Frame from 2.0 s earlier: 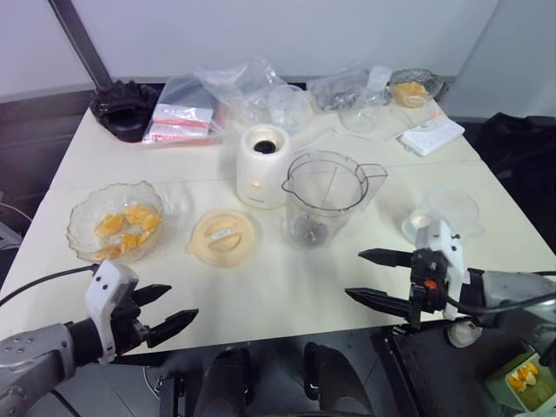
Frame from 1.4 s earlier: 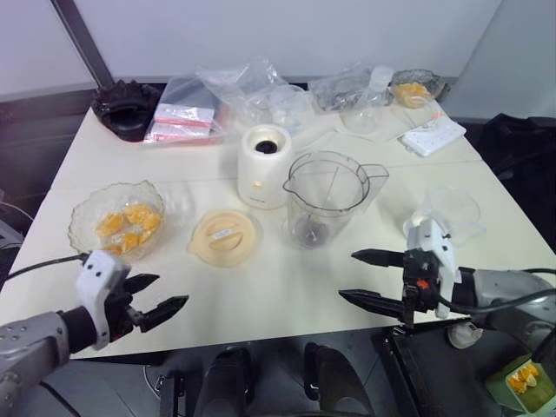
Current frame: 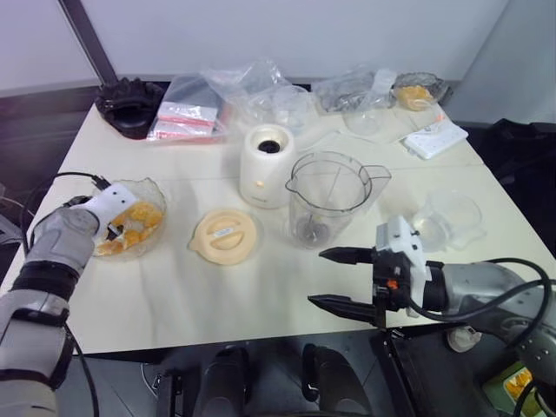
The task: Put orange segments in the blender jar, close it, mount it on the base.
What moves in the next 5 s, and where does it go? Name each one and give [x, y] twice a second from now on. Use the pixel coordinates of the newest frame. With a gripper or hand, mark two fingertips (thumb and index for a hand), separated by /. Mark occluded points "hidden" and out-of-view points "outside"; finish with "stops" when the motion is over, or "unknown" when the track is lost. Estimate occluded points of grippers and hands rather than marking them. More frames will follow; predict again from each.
orange segment: [113, 222] hidden hidden [96, 195] [181, 40] [357, 127] [333, 181] [310, 220] [307, 220] [302, 220] [300, 219]
translucent measuring cup: [447, 220] [446, 220] [444, 220] [444, 220] [459, 229] [449, 225] [448, 224] [447, 224] [442, 222] [436, 219] [431, 217]
pale orange blender lid: [223, 237] [223, 237] [223, 237] [223, 237] [235, 235] [228, 236] [228, 236] [228, 237] [224, 238] [220, 240] [217, 241]
clear blender jar: [326, 199] [324, 200] [322, 201] [323, 199] [340, 202] [329, 202] [329, 202] [328, 201] [323, 201] [317, 200] [314, 200]
small glass bowl of orange pieces: [419, 91] [416, 92] [414, 94] [414, 93] [435, 99] [424, 96] [424, 96] [422, 96] [415, 96] [408, 95] [405, 94]
left gripper: [103, 215]/[121, 229] [104, 218]/[117, 230] [106, 223]/[116, 230] [94, 195]/[103, 202] [186, 44]/[192, 50] [355, 131]/[360, 136] [352, 130]/[357, 146] [341, 124]/[348, 149] [298, 169]/[305, 194] [276, 191]/[284, 216] [275, 191]/[283, 215]
right gripper: [307, 298]/[318, 255] [306, 293]/[320, 251] [305, 288]/[320, 247] [312, 290]/[326, 251] [347, 280]/[366, 249] [355, 281]/[382, 253] [367, 268]/[399, 246] [387, 258]/[424, 242] [438, 257]/[479, 251] [462, 247]/[502, 244] [458, 237]/[496, 235]

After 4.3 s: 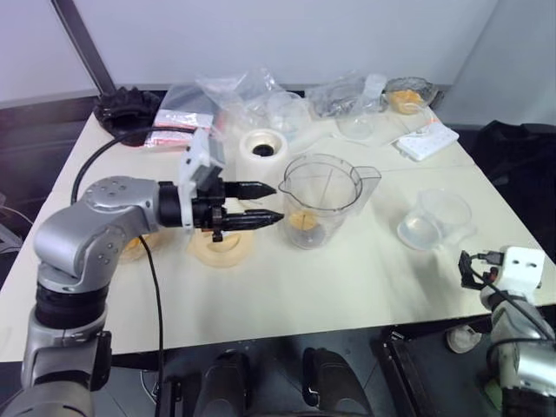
translucent measuring cup: [437, 220] [433, 217] [427, 215] [427, 215] [428, 214] [429, 214] [431, 209] [445, 135] [402, 106] [376, 117] [367, 123]
left gripper: [277, 191]/[285, 216] [275, 190]/[283, 215] [277, 192]/[286, 216] [277, 191]/[286, 215] [275, 191]/[284, 215] [273, 191]/[283, 215] [266, 194]/[275, 217] [249, 186]/[258, 209] [236, 176]/[246, 198] [238, 175]/[248, 197] [241, 175]/[251, 197]
right gripper: [463, 251]/[504, 248] [460, 239]/[499, 237] [451, 237]/[490, 235] [447, 242]/[486, 239] [447, 235]/[473, 232] [447, 227]/[461, 226] [453, 219]/[462, 217] [477, 137]/[485, 134] [440, 100]/[446, 95] [417, 105]/[422, 99] [405, 107]/[410, 101]
human hand: outside outside outside outside outside [538, 171]/[530, 182] [536, 175]/[528, 185] [540, 151]/[535, 158] [457, 80]/[452, 89] [476, 72]/[472, 88] outside

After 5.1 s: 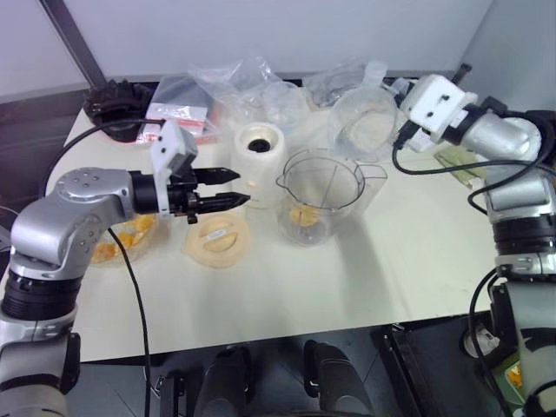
translucent measuring cup: [366, 123] [364, 128] [362, 132] [388, 134] [431, 136] [473, 139] [439, 184] [426, 204] [420, 202] [420, 202] [429, 205]
green cloth: [470, 162] [469, 161] [468, 161] [467, 160] [466, 160] [465, 159] [465, 159] [465, 159] [458, 160] [458, 160] [470, 164]
small glass bowl of orange pieces: hidden hidden hidden hidden hidden hidden hidden [503, 108] [411, 77] [396, 89] [411, 91]
left gripper: [242, 175]/[251, 197] [242, 175]/[252, 197] [243, 176]/[253, 197] [244, 177]/[254, 198] [246, 179]/[256, 200] [248, 180]/[257, 202] [251, 185]/[260, 207] [251, 187]/[261, 208] [251, 186]/[261, 208] [246, 192]/[255, 213] [217, 200]/[222, 220]
right gripper: [404, 108]/[408, 101] [398, 112]/[403, 105] [395, 114]/[399, 107] [419, 124]/[424, 118] [460, 140]/[467, 136] [501, 155]/[510, 153] [462, 198]/[471, 196] [443, 217]/[457, 215] [432, 218]/[468, 218] [432, 224]/[472, 228] [419, 242]/[468, 234]
human hand: outside outside outside outside outside outside outside [514, 99]/[527, 119] [428, 73]/[426, 90] [409, 85]/[414, 99] [492, 123]/[506, 129]

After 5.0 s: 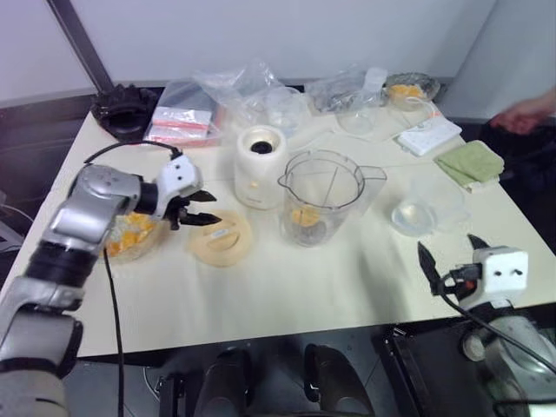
orange segment: [305, 216] [308, 216] [308, 216] [308, 216] [317, 217] [318, 217] [319, 217] [319, 217] [321, 221] stops
translucent measuring cup: [429, 205] [434, 207] [435, 208] [436, 208] [444, 213] [446, 213] stops
pale orange blender lid: [220, 238] [222, 237] [225, 237] [225, 240] [273, 57] [327, 126] [353, 176] [341, 180] [343, 187] stops
clear blender jar: [321, 197] [324, 197] [327, 198] [327, 198] [335, 199] [336, 199] stops
green cloth: [470, 164] [475, 166] [477, 168] [477, 168] [486, 174] [487, 173] [487, 172] [487, 172] [486, 175] stops
small glass bowl of orange pieces: [411, 91] [416, 91] [419, 92] [420, 92] [429, 97] [431, 95] [432, 94] [432, 95] [427, 100] [428, 104] [428, 105]
left gripper: [217, 200]/[222, 220] [231, 222]/[232, 242] [226, 228]/[228, 238] [226, 230]/[228, 240] [263, 41]/[271, 65] [324, 112]/[326, 131] [354, 166]/[351, 182] [343, 169]/[341, 183] [346, 176]/[342, 191] stops
right gripper: [419, 242]/[468, 234] [384, 269]/[416, 246] [371, 254]/[403, 229] [374, 255]/[405, 233] [379, 242]/[412, 226] [384, 243]/[422, 231] [390, 242]/[430, 233] [392, 241]/[434, 233] [374, 235]/[414, 228] [369, 216]/[407, 207] [372, 210]/[399, 203]

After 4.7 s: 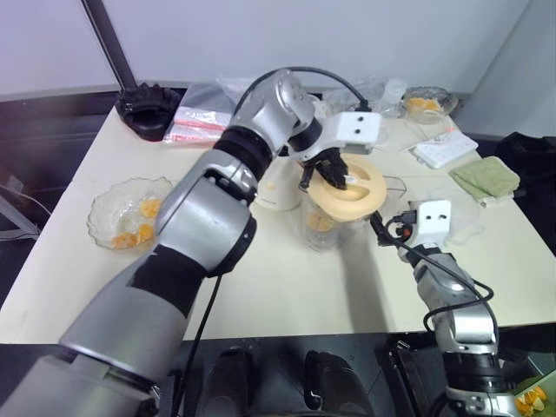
orange segment: [321, 222] [321, 222] [321, 222] [325, 223] [325, 223] [320, 219] [321, 219] [355, 147] [306, 79] [265, 99] [266, 121]
translucent measuring cup: [446, 217] [446, 217] [446, 218] [450, 221] [451, 220] [445, 213] [448, 212] [443, 210] [431, 206] [438, 204] [442, 205]
pale orange blender lid: [345, 187] [344, 186] [344, 186] [348, 185] [347, 185] [340, 181] [341, 180] [382, 88] [336, 15] [283, 21] [278, 44]
clear blender jar: [337, 203] [337, 203] [338, 203] [341, 204] [341, 204] [335, 200] [337, 200] [374, 121] [323, 58] [278, 75] [276, 94]
green cloth: [486, 179] [486, 179] [487, 180] [491, 184] [492, 185] [485, 171] [488, 171] [482, 169] [481, 164] stops
small glass bowl of orange pieces: [428, 104] [428, 105] [429, 106] [433, 109] [433, 110] [425, 97] [429, 96] hidden hidden [423, 88] [424, 89]
left gripper: [348, 175]/[346, 189] [347, 175]/[345, 189] [347, 175]/[346, 189] [352, 176]/[354, 187] [355, 177]/[359, 187] [337, 141]/[347, 160] [284, 102]/[303, 135] [229, 163]/[254, 190] [205, 161]/[235, 184] [187, 157]/[220, 178] [184, 157]/[217, 177]
right gripper: [372, 211]/[407, 203] [373, 209]/[395, 202] [374, 207]/[385, 202] [378, 206]/[388, 201] [377, 205]/[387, 200] [372, 200]/[383, 195] [375, 198]/[385, 193] [417, 114]/[427, 109] [372, 33]/[381, 28] [321, 55]/[330, 49] [318, 80]/[327, 73]

